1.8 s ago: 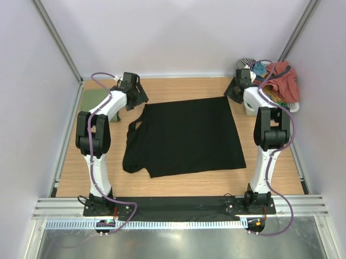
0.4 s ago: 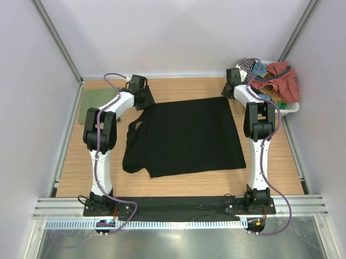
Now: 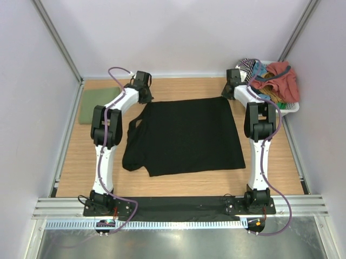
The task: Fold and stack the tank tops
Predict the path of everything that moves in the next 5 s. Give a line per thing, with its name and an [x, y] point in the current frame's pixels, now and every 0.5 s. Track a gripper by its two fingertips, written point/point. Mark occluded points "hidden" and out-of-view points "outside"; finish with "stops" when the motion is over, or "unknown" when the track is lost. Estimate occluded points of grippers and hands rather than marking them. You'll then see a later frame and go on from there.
black tank top: [184, 137] [183, 136] [183, 136] [182, 138] [182, 140] [182, 143] stops
robot's left gripper: [149, 101]/[149, 101] [147, 99]/[147, 99] [145, 104]/[145, 104] [143, 106]/[143, 106] [145, 110]/[145, 110] [144, 118]/[144, 118] [142, 122]/[142, 122] [140, 134]/[143, 133] [132, 138]/[144, 134] [138, 123]/[150, 120] [127, 124]/[140, 120]
robot's right gripper: [226, 97]/[226, 97] [227, 92]/[227, 92] [228, 98]/[228, 98] [232, 102]/[232, 102] [236, 108]/[236, 108] [237, 116]/[237, 116] [237, 120]/[237, 120] [238, 132]/[239, 132] [237, 132]/[245, 139] [230, 122]/[238, 126] [228, 123]/[231, 124]

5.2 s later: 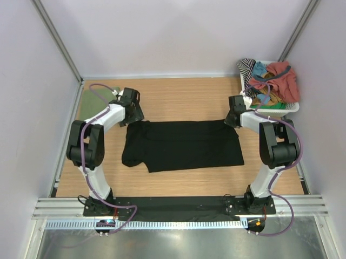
robot's left gripper: [127, 124]/[140, 119] [134, 122]/[135, 122] [114, 120]/[121, 116] [115, 124]/[126, 118] [118, 131]/[124, 127] [126, 128]/[131, 125] [119, 126]/[120, 126] [109, 125]/[122, 119] [119, 152]/[129, 144] [131, 156]/[135, 152] [128, 156]/[131, 153]
robot's right gripper: [230, 123]/[230, 124] [234, 126]/[234, 126] [237, 128]/[237, 128] [237, 128]/[238, 128] [240, 128]/[241, 128] [240, 128]/[241, 128] [241, 128]/[241, 129] [240, 128]/[241, 129] [237, 119]/[249, 127] [237, 136]/[244, 141] [236, 138]/[243, 142]

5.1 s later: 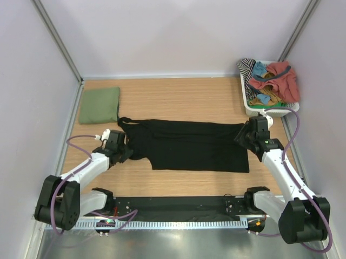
black tank top: [188, 146] [188, 146] [188, 146] [188, 146] [188, 146] [188, 146] [182, 145] [178, 146] stops
robot's left gripper: [128, 155]/[131, 153] [114, 145]/[119, 141] [122, 153]/[126, 150] [128, 157]/[130, 155] [126, 157]/[132, 153] [130, 149]/[130, 149] [112, 140]/[112, 140] [97, 149]/[105, 145] [101, 149]/[115, 139] [122, 155]/[137, 147] [128, 158]/[144, 151]
robot's right gripper: [236, 138]/[243, 142] [236, 139]/[243, 143] [235, 140]/[241, 144] [234, 140]/[241, 144] [234, 139]/[241, 143] [233, 139]/[240, 143] [230, 135]/[237, 139] [228, 137]/[237, 143] [236, 152]/[243, 157] [225, 173]/[233, 178] [228, 173]/[235, 178]

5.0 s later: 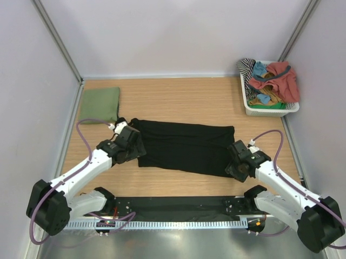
black tank top: [178, 146] [178, 146] [178, 146] [178, 146] [177, 146] [177, 148] [175, 146] [174, 143] [172, 141] [173, 141] [175, 144]
robot's left gripper: [128, 158]/[143, 151] [132, 159]/[145, 154] [136, 163]/[145, 159] [138, 166]/[144, 164] [143, 165]/[144, 164] [141, 166]/[141, 166] [142, 166]/[142, 166] [141, 146]/[141, 145] [141, 136]/[141, 136] [141, 139]/[142, 138] [142, 155]/[142, 155]
robot's right gripper: [228, 173]/[235, 178] [230, 175]/[233, 177] [231, 175]/[231, 176] [231, 175]/[231, 176] [231, 173]/[232, 173] [232, 169]/[232, 170] [234, 167]/[234, 168] [236, 146]/[236, 146] [234, 136]/[235, 137] [235, 139]/[235, 139] [238, 159]/[239, 159]

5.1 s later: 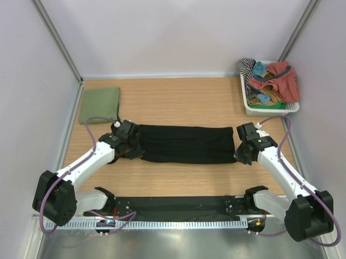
black tank top: [175, 144] [175, 146] [174, 142] [172, 141] [172, 141] [172, 140] [171, 140] [172, 140] [179, 141] [188, 138] [186, 130]
robot's left gripper: [142, 155]/[142, 155] [141, 160]/[141, 160] [143, 146]/[143, 146] [140, 139]/[141, 139] [139, 137]/[140, 137] [138, 134]/[143, 132] [130, 131]/[143, 126] [127, 156]/[138, 150] [129, 160]/[137, 155] [148, 124]/[154, 119] [163, 97]/[170, 93]
robot's right gripper: [238, 160]/[239, 160] [238, 164]/[239, 165] [237, 150]/[238, 151] [235, 144]/[236, 144] [233, 140]/[234, 140] [231, 136]/[237, 139] [230, 129]/[238, 134] [224, 133]/[233, 137] [238, 142]/[239, 142] [237, 154]/[237, 154] [205, 172]/[206, 172]

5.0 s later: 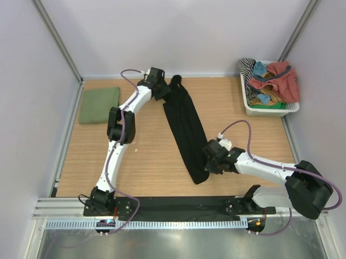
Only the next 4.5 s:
black tank top: [186, 129] [185, 134] [185, 134] [185, 134] [188, 134] [189, 134] [190, 134] [188, 134] [187, 136] [186, 137]
robot's left gripper: [163, 97]/[170, 93] [158, 97]/[168, 93] [147, 108]/[157, 104] [147, 145]/[158, 142] [156, 165]/[168, 163] [174, 174]/[185, 173] [185, 180]/[196, 179] [193, 180]/[194, 180] [184, 184]/[185, 184] [183, 185]/[184, 185]
robot's right gripper: [207, 170]/[207, 170] [198, 161]/[208, 163] [190, 137]/[197, 136] [187, 138]/[190, 138] [195, 138]/[196, 138] [197, 140]/[205, 140] [206, 155]/[215, 155] [203, 160]/[210, 159] [189, 176]/[194, 174] [196, 177]/[198, 177]

